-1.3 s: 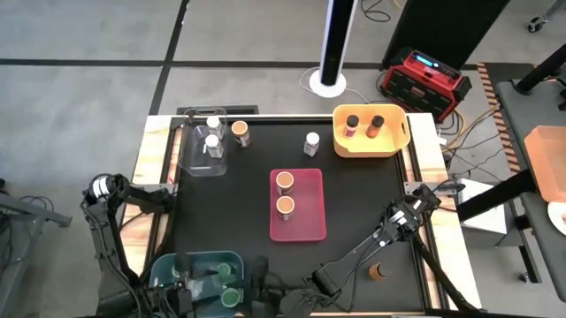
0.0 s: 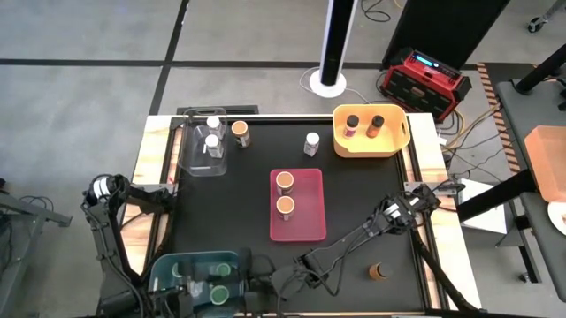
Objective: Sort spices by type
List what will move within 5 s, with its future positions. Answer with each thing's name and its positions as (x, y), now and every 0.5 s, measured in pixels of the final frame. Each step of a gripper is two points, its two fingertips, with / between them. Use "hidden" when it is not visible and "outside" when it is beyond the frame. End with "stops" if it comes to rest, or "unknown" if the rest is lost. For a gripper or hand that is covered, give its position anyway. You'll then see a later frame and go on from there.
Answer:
green-capped spice bottle: (212, 293) (212, 297) (212, 302) (211, 306) (217, 307) (221, 308) (222, 303) (240, 280) (246, 270) stops
left gripper: (210, 284)/(207, 302) (213, 286)/(208, 306) (216, 287)/(209, 310) (218, 289)/(210, 314) (220, 291)/(213, 316) (222, 292)/(215, 316) (226, 290)/(218, 316) (231, 281)/(221, 314) (234, 268)/(235, 297) (238, 261)/(243, 289) (241, 263)/(246, 281)
right gripper: (210, 280)/(213, 305) (215, 279)/(218, 306) (220, 279)/(222, 307) (225, 278)/(226, 307) (220, 284)/(221, 312) (217, 288)/(219, 315) (220, 282)/(223, 309) (243, 264)/(239, 289) (252, 255)/(246, 279) stops

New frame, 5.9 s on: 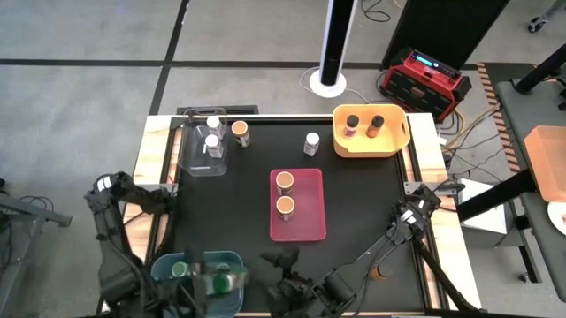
green-capped spice bottle: (227, 282) (201, 286) (192, 296) (195, 294) (199, 291) (201, 290) (203, 289) (203, 287) (203, 284) stops
left gripper: (225, 273)/(227, 291) (198, 276)/(204, 292) (187, 285)/(198, 299) (190, 283)/(201, 297) (192, 281)/(204, 296) (194, 280)/(206, 295) (196, 280)/(207, 295) (197, 277)/(206, 293) (197, 275)/(205, 291) (198, 272)/(204, 290) (194, 269)/(200, 292)
right gripper: (260, 255)/(257, 284) (284, 232)/(280, 259) (299, 205)/(295, 232) (293, 220)/(291, 251) (287, 234)/(286, 269) (283, 243)/(283, 280) stops

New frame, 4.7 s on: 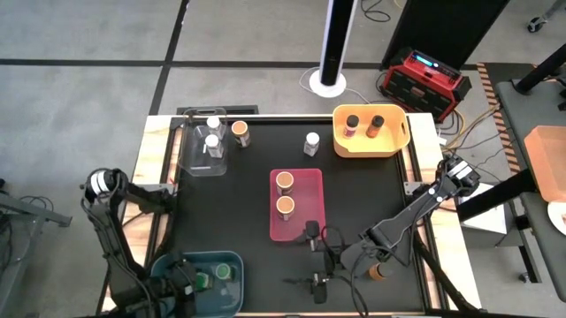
left gripper: (196, 271)/(203, 292) (192, 268)/(198, 292) (189, 269)/(195, 292) (187, 269)/(193, 292) (181, 273)/(191, 293) (185, 278)/(200, 296) (189, 278)/(205, 294) (190, 278)/(206, 292) (190, 278)/(207, 291) (190, 275)/(209, 286) (191, 274)/(210, 285)

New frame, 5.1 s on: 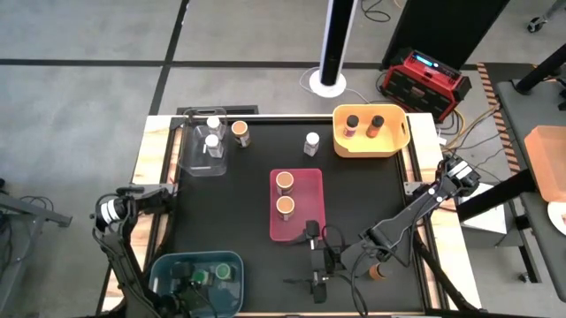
left gripper: (191, 274)/(210, 284) (191, 271)/(210, 282) (191, 271)/(210, 282) (190, 276)/(210, 285) (191, 274)/(210, 284) (191, 271)/(210, 280) (190, 271)/(210, 280) (190, 276)/(216, 292) (198, 258)/(225, 276) (207, 230)/(234, 246) (206, 226)/(230, 240)
right gripper: (282, 244)/(282, 281) (282, 244)/(282, 281) (282, 244)/(282, 281) (282, 244)/(282, 281) (282, 244)/(282, 281) (282, 244)/(282, 281) (282, 244)/(282, 281) (283, 234)/(280, 269) (281, 215)/(276, 247) (279, 195)/(273, 225) (290, 190)/(281, 217)

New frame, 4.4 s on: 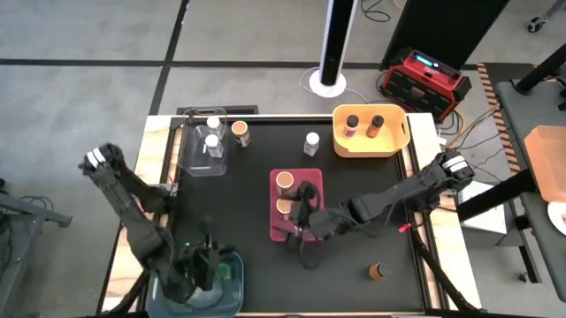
left gripper: (208, 231)/(234, 247) (206, 227)/(231, 242) (204, 222)/(228, 236) (205, 217)/(225, 228) (207, 212)/(225, 219) (207, 208)/(225, 211) (208, 204)/(225, 204) stops
right gripper: (277, 196)/(272, 227) (288, 191)/(280, 219) (299, 185)/(288, 211) (310, 178)/(297, 200) (317, 156)/(304, 176) (318, 130)/(304, 151) (314, 129)/(302, 148) (310, 133)/(301, 155) (309, 135)/(302, 156) (307, 138)/(303, 156) (304, 139)/(300, 156)

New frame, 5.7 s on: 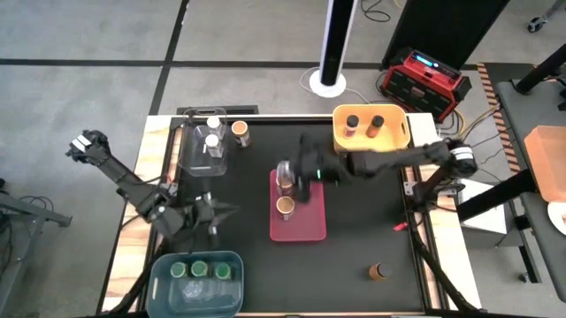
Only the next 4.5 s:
white-capped spice bottle: (286, 174) (287, 235) (283, 232) (279, 219) (274, 206) (270, 197) (265, 194) (261, 190) (262, 190) (265, 194)
left gripper: (230, 204)/(240, 208) (241, 219)/(239, 235) (256, 216)/(255, 249) (257, 207)/(260, 233) (259, 197)/(265, 217) (258, 190)/(267, 206) (254, 187)/(264, 203) stops
right gripper: (285, 165)/(284, 183) (287, 225)/(283, 244) (284, 223)/(280, 242) (286, 209)/(281, 230) (287, 194)/(282, 219) (287, 188)/(281, 214) (283, 196)/(276, 220) (279, 192)/(271, 217) (273, 180)/(264, 207) (271, 182)/(258, 206)

